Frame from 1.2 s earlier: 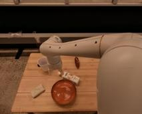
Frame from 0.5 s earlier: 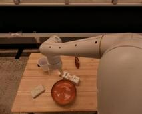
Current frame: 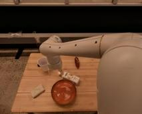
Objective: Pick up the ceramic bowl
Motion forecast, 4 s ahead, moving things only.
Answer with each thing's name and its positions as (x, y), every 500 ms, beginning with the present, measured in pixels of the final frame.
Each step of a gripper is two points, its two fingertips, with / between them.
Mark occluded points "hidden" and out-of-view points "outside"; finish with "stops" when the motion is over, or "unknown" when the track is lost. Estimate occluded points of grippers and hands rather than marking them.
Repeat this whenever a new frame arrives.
red ceramic bowl: (64, 92) (64, 92) (64, 92) (64, 92) (64, 92) (64, 92) (64, 92) (63, 88) (64, 84)
robot's right gripper: (50, 75)/(64, 73) (50, 75)/(64, 73) (52, 75)/(65, 74) (63, 79)/(76, 79) (69, 87)/(82, 89) (69, 90)/(82, 94) (71, 92)/(78, 94) (75, 90)/(76, 90) (74, 84)/(75, 84)

